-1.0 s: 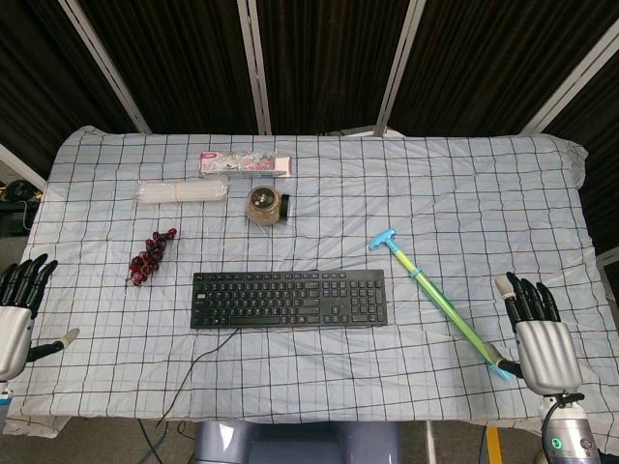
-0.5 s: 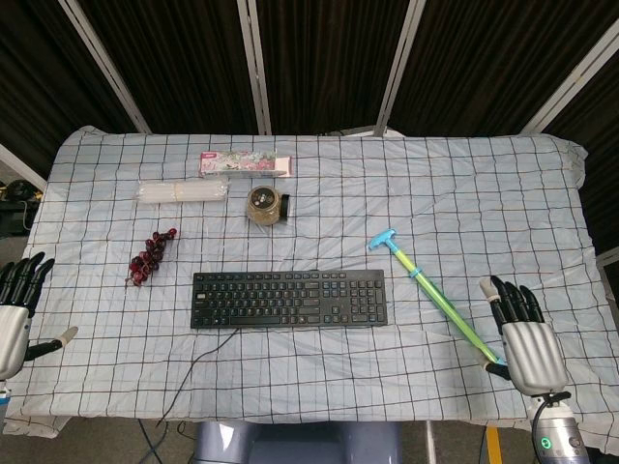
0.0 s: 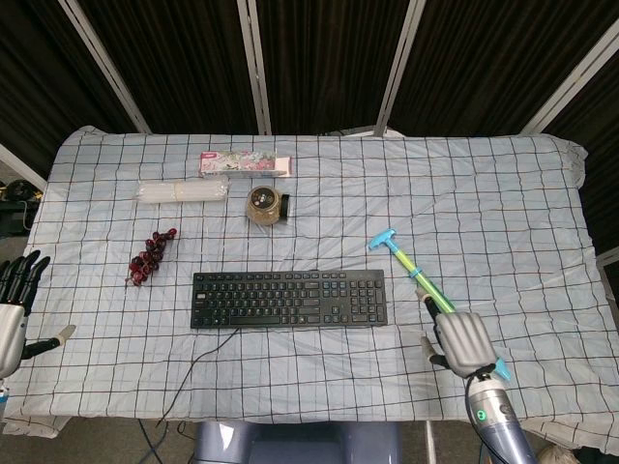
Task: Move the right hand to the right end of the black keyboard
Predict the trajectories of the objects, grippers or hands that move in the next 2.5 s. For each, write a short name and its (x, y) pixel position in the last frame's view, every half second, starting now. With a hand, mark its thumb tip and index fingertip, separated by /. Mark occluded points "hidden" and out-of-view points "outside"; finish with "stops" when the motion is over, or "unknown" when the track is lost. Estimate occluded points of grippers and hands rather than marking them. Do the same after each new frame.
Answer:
right robot hand: (424, 338)/(419, 290) (389, 348)/(381, 316) (387, 345)/(382, 314) (386, 344)/(382, 313) (383, 344)/(379, 314) (397, 329)/(393, 289)

